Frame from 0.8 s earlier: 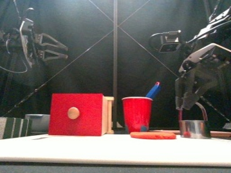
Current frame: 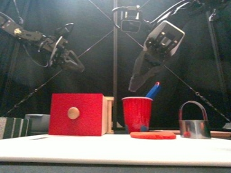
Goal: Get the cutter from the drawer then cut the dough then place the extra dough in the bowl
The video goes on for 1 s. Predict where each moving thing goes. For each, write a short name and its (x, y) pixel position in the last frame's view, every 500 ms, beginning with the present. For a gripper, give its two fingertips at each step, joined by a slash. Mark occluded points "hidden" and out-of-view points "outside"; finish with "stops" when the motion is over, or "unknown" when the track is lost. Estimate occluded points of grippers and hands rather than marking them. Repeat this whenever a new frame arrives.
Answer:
left gripper: (84, 69)/(82, 72) (93, 86)/(90, 88) (96, 100)/(91, 101)
right gripper: (132, 91)/(130, 90) (100, 103)/(99, 102) (81, 115)/(81, 113)

